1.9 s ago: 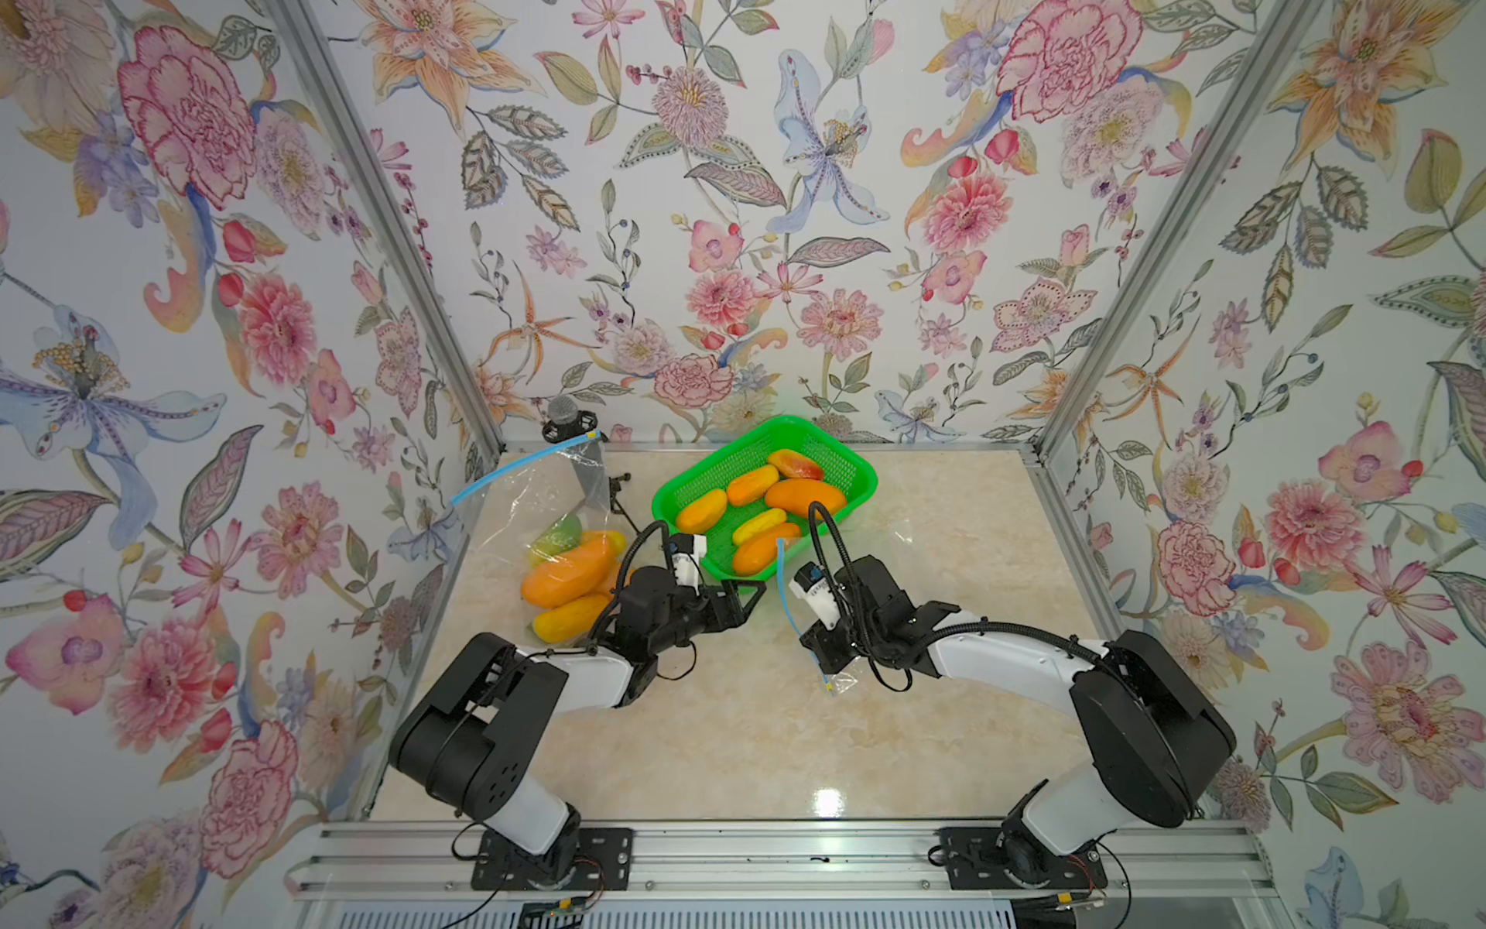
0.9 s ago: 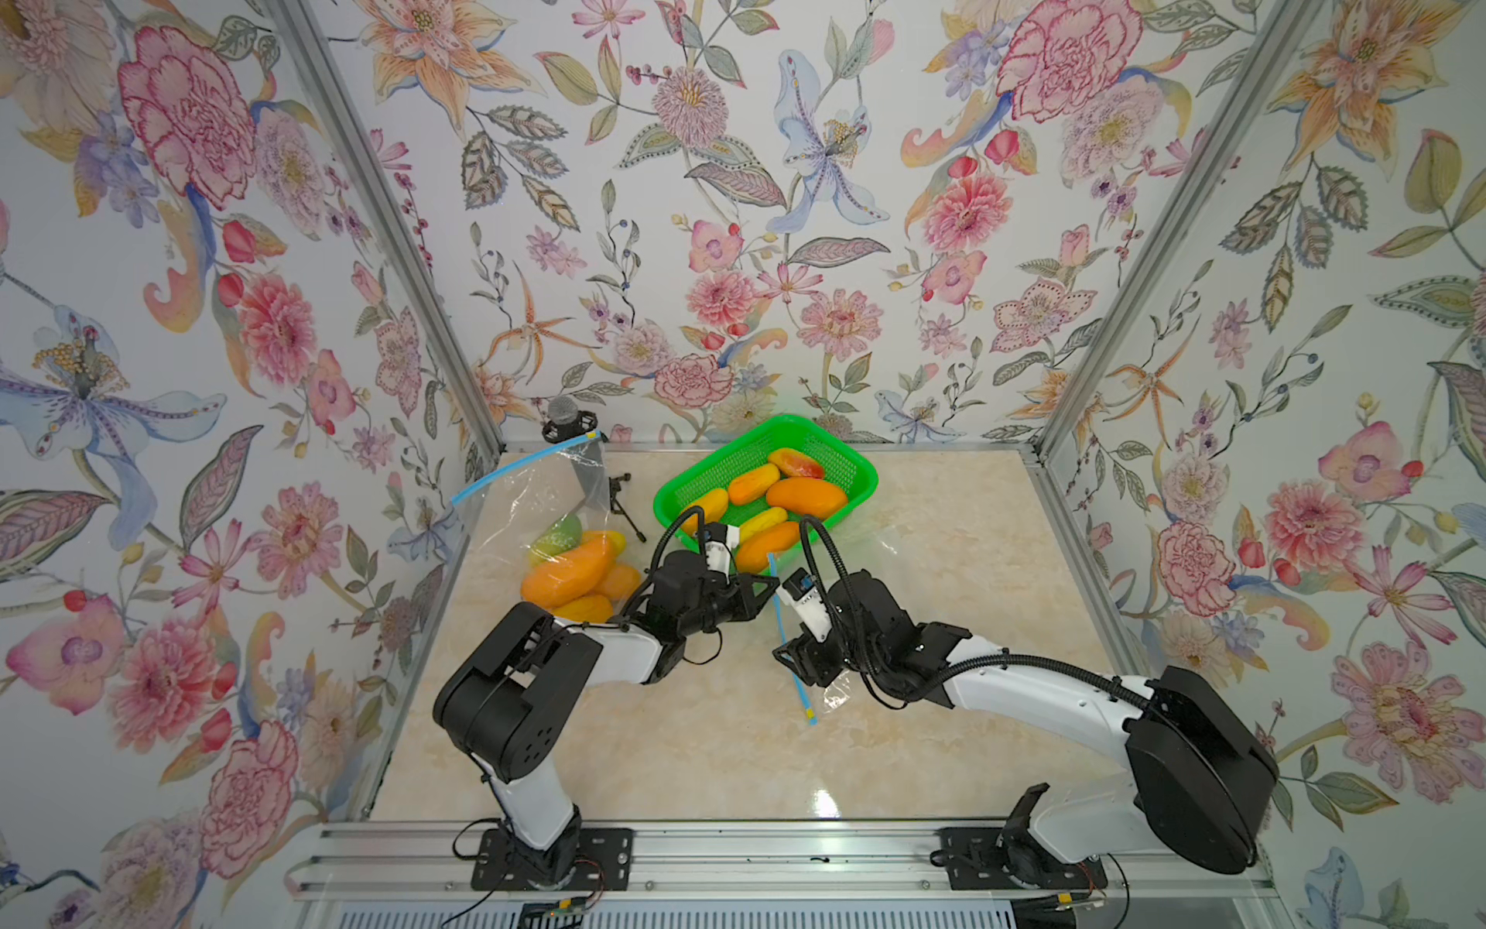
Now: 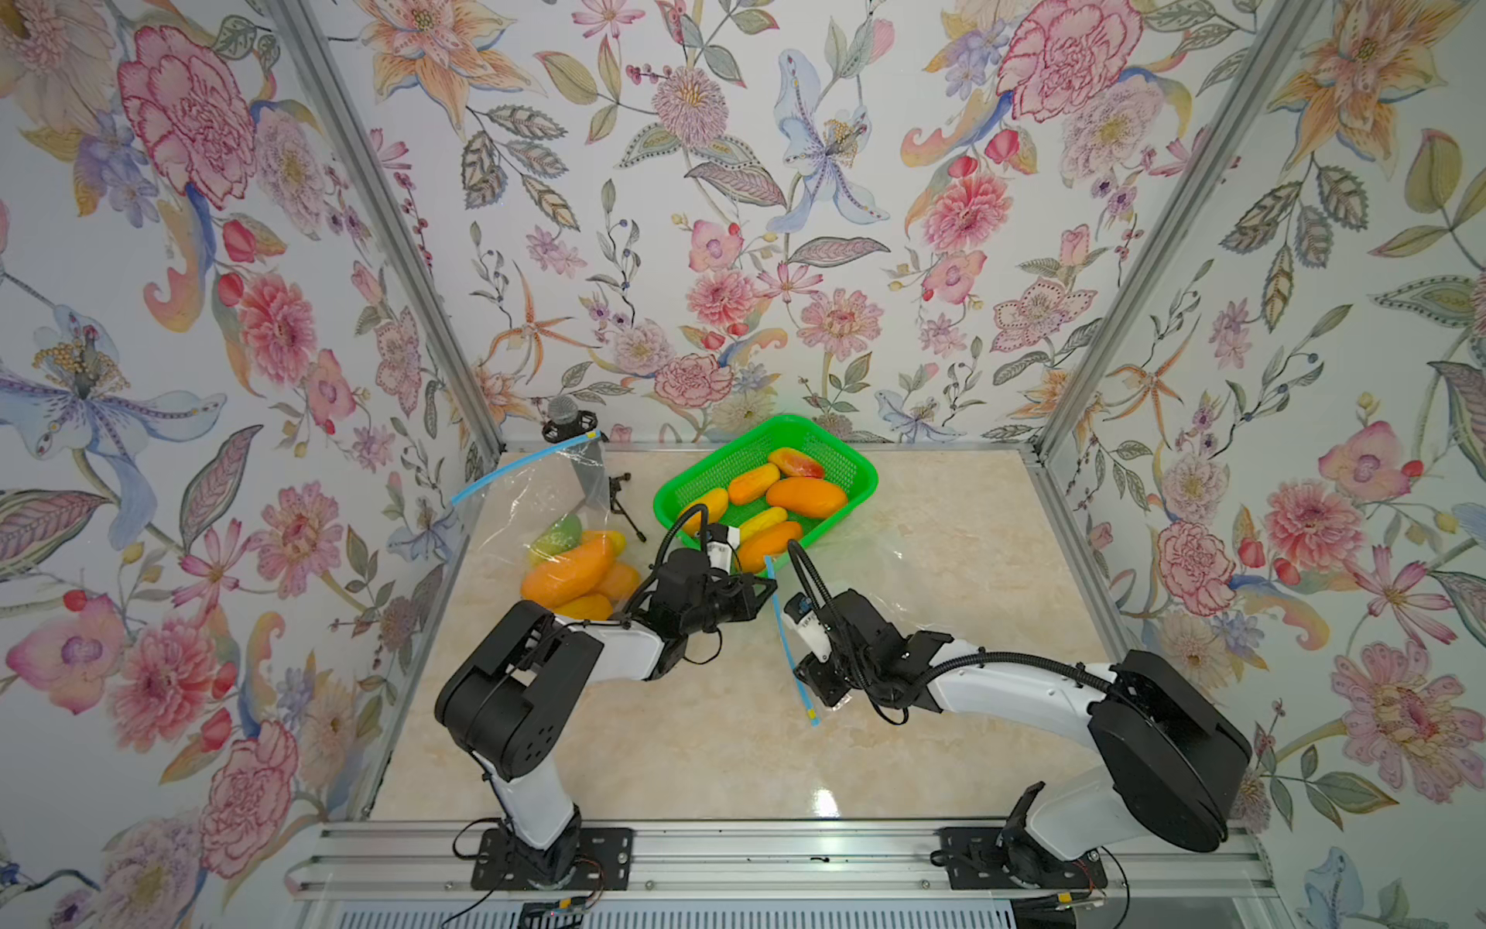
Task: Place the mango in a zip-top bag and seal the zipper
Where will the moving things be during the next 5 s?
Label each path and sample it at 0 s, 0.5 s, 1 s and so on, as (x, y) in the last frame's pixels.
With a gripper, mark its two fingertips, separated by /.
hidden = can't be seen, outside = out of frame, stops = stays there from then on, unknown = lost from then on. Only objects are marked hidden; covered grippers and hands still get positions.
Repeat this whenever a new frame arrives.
clear zip-top bag with blue zipper: (850, 615) (850, 613) (851, 605) (854, 588) (854, 576) (845, 567) (845, 559) (845, 550) stops
robot's left gripper: (776, 585)/(776, 585) (775, 586)/(776, 585) (775, 586)/(776, 586) (776, 586)/(776, 586) (754, 560)/(789, 561) (774, 571)/(791, 577) (797, 570)/(807, 574) (799, 575)/(807, 579) (801, 577)/(808, 583) stops
robot's right gripper: (798, 672)/(812, 659) (796, 677)/(814, 660) (806, 674)/(818, 662) (817, 659)/(818, 658) (813, 643)/(814, 643) (807, 610)/(808, 609) (809, 605)/(810, 604) (812, 601)/(812, 600) stops

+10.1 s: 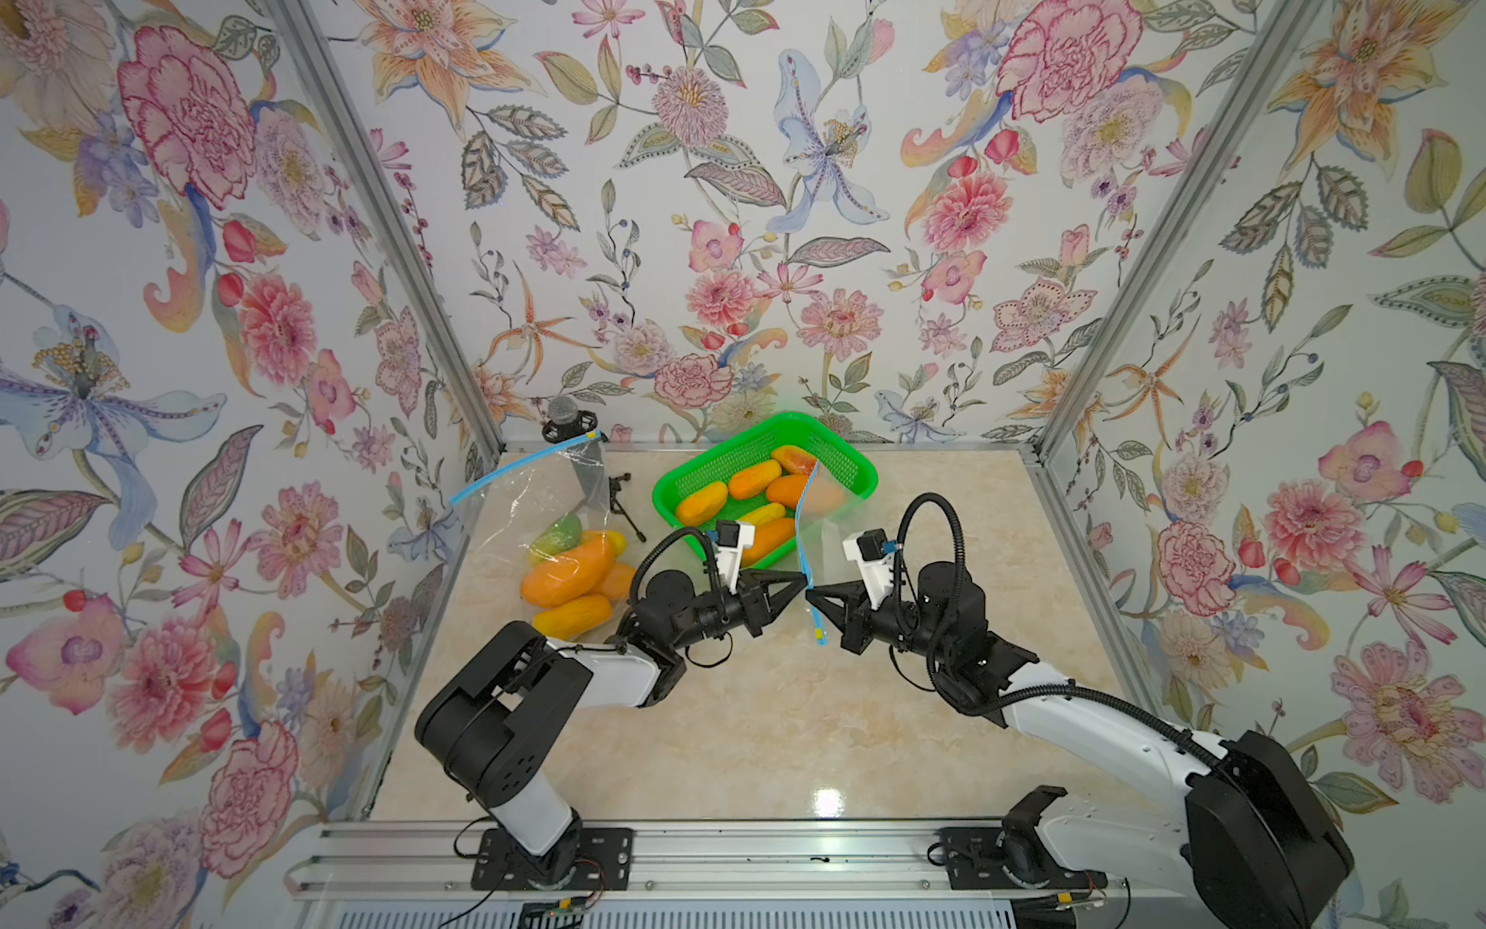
clear zip-top bag with blue zipper: (843, 543) (840, 546) (833, 541) (824, 539) (824, 536) (824, 536) (787, 525) (748, 495) (769, 485) (778, 486) (749, 487)
robot's left gripper: (803, 576)/(806, 578) (808, 572)/(808, 572) (794, 565)/(794, 565) (782, 570)/(782, 570) (781, 567)/(782, 567) (775, 562)/(776, 562) (710, 550)/(711, 551) (666, 513)/(667, 513) (706, 509)/(706, 509) (716, 509)/(716, 510) (668, 507)/(669, 507)
robot's right gripper: (808, 593)/(809, 592) (807, 596)/(807, 595) (809, 590)/(811, 589) (770, 591)/(782, 579) (777, 585)/(788, 576) (785, 569)/(786, 569) (819, 565)/(820, 564) (727, 558)/(752, 537) (708, 541)/(733, 518) (723, 501)/(732, 496) (763, 497)/(764, 496)

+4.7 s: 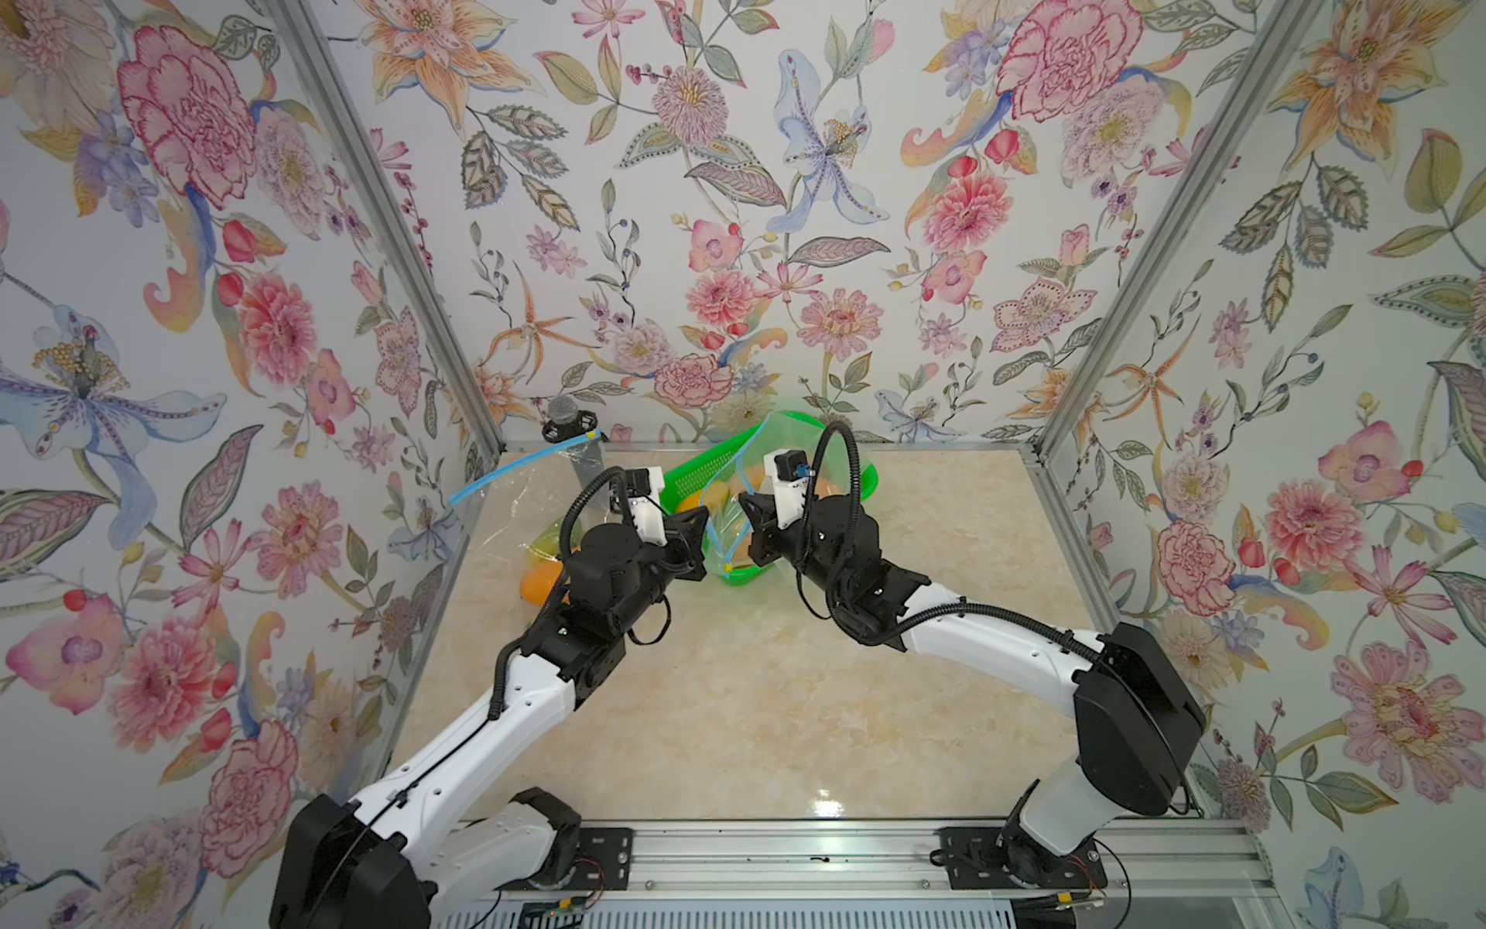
clear zip-top bag with blue zipper: (778, 490) (729, 485) (681, 480) (637, 464) (608, 448) (631, 457) (641, 457) (622, 460) (653, 459) (716, 461) (737, 464)
large orange mango: (764, 541) (764, 541) (764, 541) (764, 541) (764, 541) (763, 542) (760, 546) (767, 542) (797, 495) (834, 433) (820, 418)
robot's left gripper: (706, 511)/(707, 511) (664, 511)/(665, 511) (636, 521)/(637, 521) (568, 418)/(569, 417) (644, 455)/(645, 455) (680, 474)/(681, 474) (688, 479)/(689, 479) (653, 482)/(653, 482) (652, 453)/(653, 453) (752, 451)/(753, 451) (768, 447)/(769, 447)
robot's right gripper: (743, 495)/(744, 495) (767, 508)/(769, 508) (752, 510)/(754, 510) (707, 472)/(736, 446) (760, 510)/(798, 472) (760, 522)/(776, 475) (767, 550)/(769, 501) (758, 564)/(756, 531) (751, 532)/(760, 499) (808, 437)/(841, 407) (779, 415)/(813, 391)

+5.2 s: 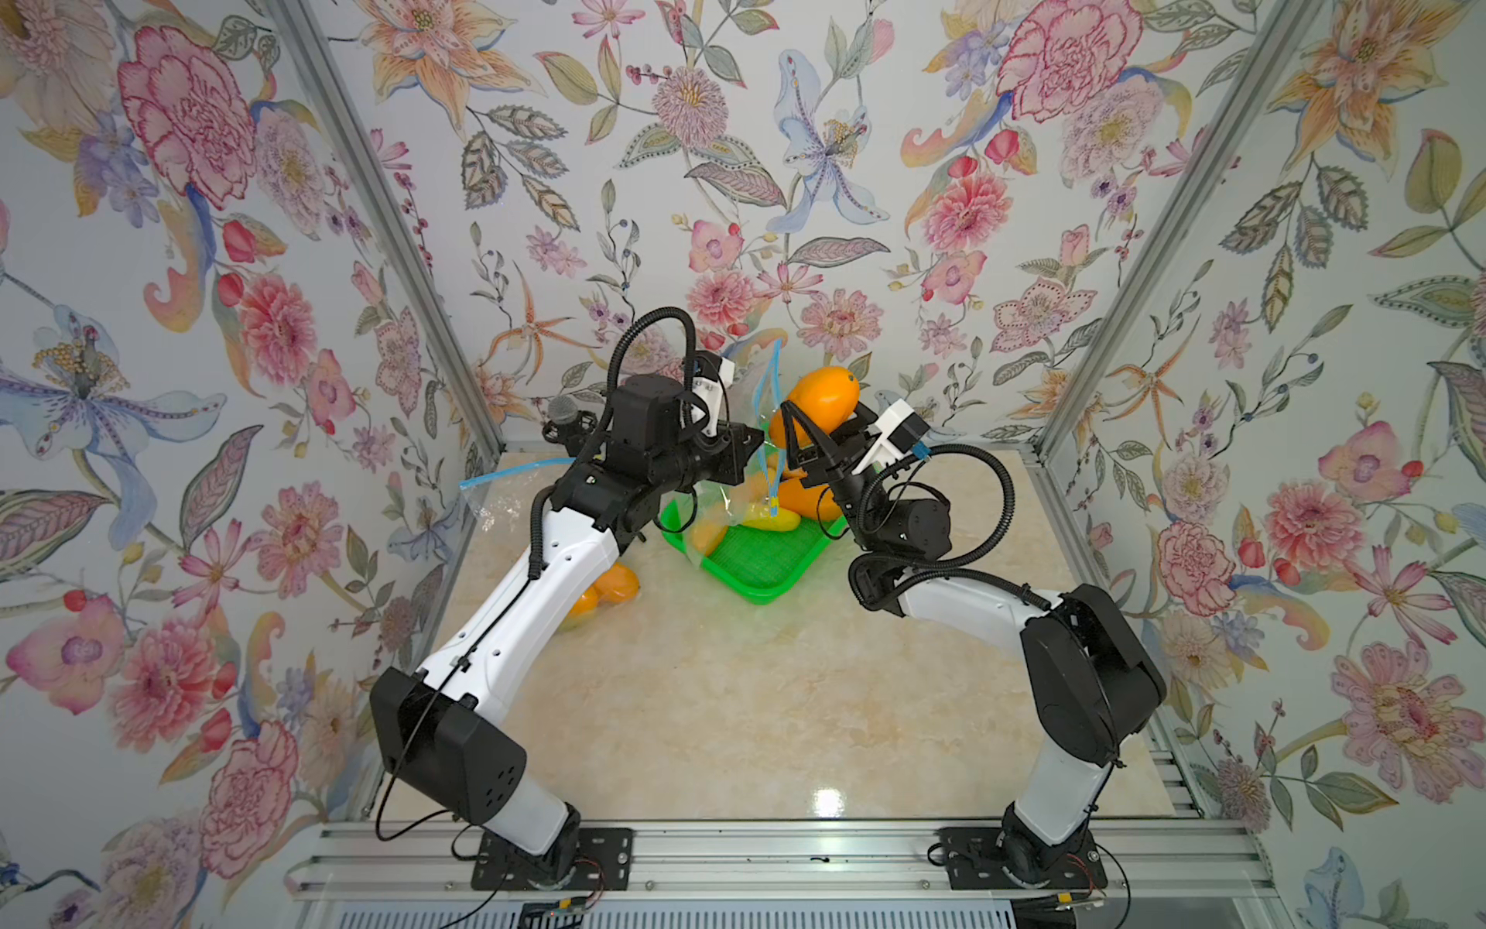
clear zip-top bag with blue zipper: (734, 460) (766, 458) (771, 462) (758, 469) (729, 476) (724, 474) (720, 465) (717, 472) (711, 472) (694, 464) (651, 449)
large orange mango: (815, 406) (850, 395) (836, 400) (820, 404) (803, 409) (787, 409) (780, 406) (754, 427) (724, 473) (696, 522) (647, 513)
robot's left gripper: (761, 435)/(762, 435) (788, 420)/(789, 420) (789, 426)/(790, 426) (770, 420)/(771, 420) (759, 424)/(760, 424) (752, 417)/(752, 417) (736, 410)/(737, 410) (736, 412)/(737, 412) (726, 410)/(727, 410) (673, 408)/(674, 408) (638, 397)/(639, 397)
robot's right gripper: (792, 400)/(824, 380) (829, 387)/(858, 369) (818, 382)/(845, 363) (793, 405)/(825, 390) (779, 403)/(806, 384) (760, 404)/(786, 385) (762, 389)/(780, 376) (723, 397)/(746, 382) (728, 417)/(760, 396) (786, 446)/(832, 413) (743, 522)/(764, 484)

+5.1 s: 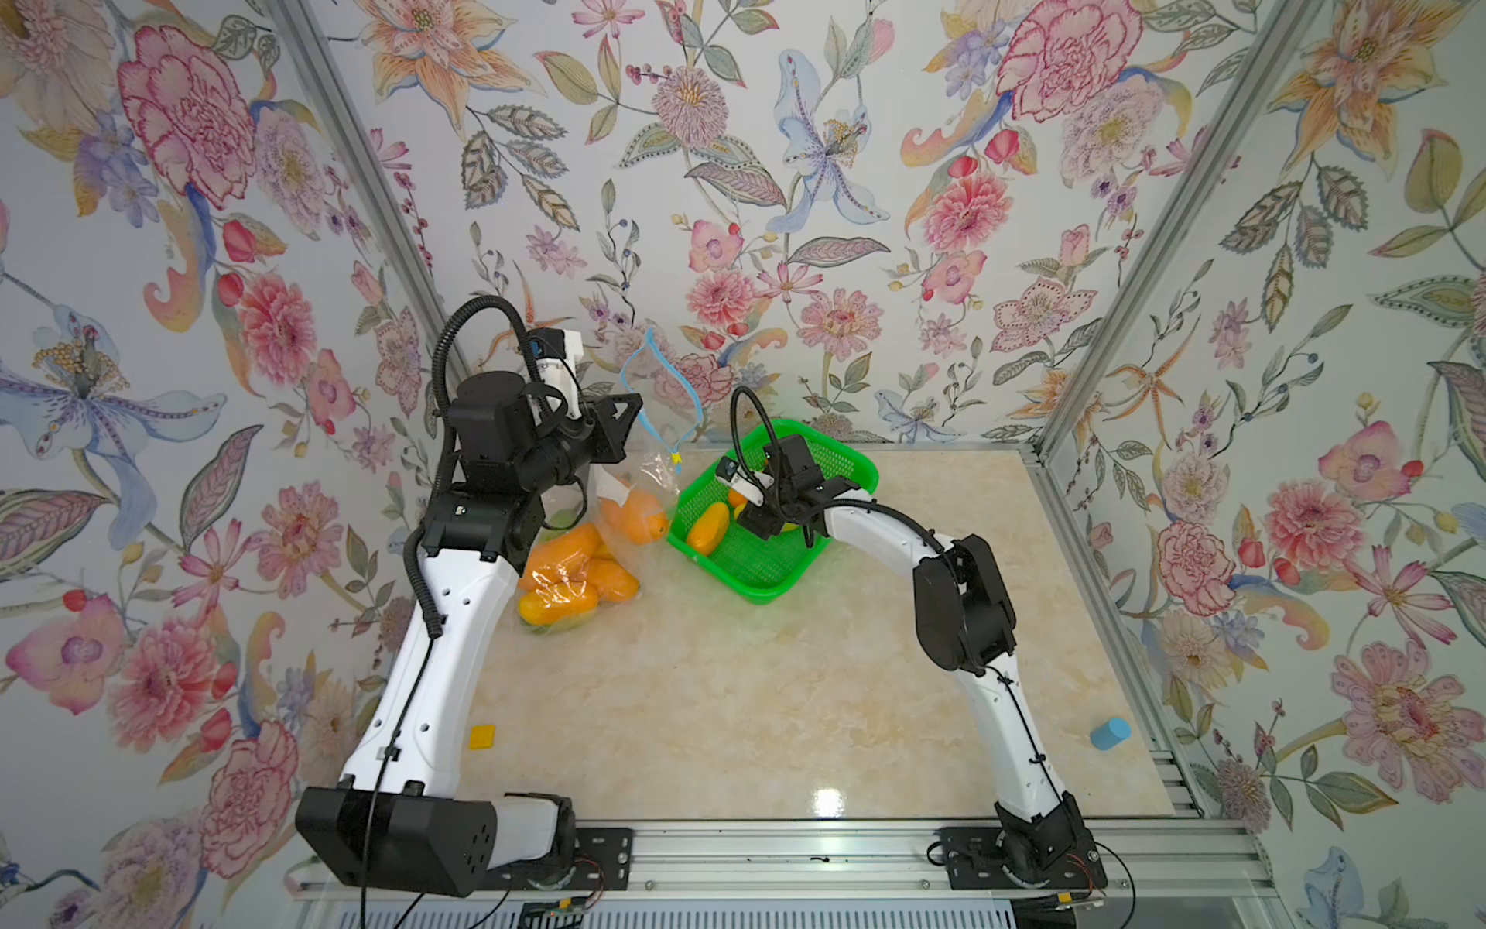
clear zip-top bag with blue zipper: (641, 446) (648, 451) (666, 464) (697, 476) (691, 488) (688, 494) stops
large orange mango: (636, 511) (640, 516) (650, 527) (676, 546) (674, 544) (675, 556) (676, 562) stops
slender yellow mango: hidden (794, 513) (815, 513) (787, 390) (735, 452) (667, 518) (651, 536) (648, 542) stops
small yellow-orange mango: (708, 527) (712, 527) (736, 543) (736, 543) (736, 543) (736, 543) (736, 543) (732, 530) (739, 534) (745, 536) (750, 502)
robot's left gripper: (638, 398)/(639, 398) (644, 406)/(645, 405) (682, 417)/(682, 417) (709, 428)/(709, 428) (709, 429)/(710, 429) (690, 429)/(691, 429) (682, 436)/(683, 436) (682, 446)/(683, 446) stops
robot's right gripper: (741, 518)/(760, 481) (780, 530)/(790, 510) (819, 528)/(831, 514) (774, 410)/(790, 394) (708, 423)/(728, 404) (761, 422)/(792, 404) (742, 522)/(773, 528) (728, 533)/(740, 536) (748, 483)/(776, 489) (719, 537)/(752, 530) (734, 522)/(748, 518)

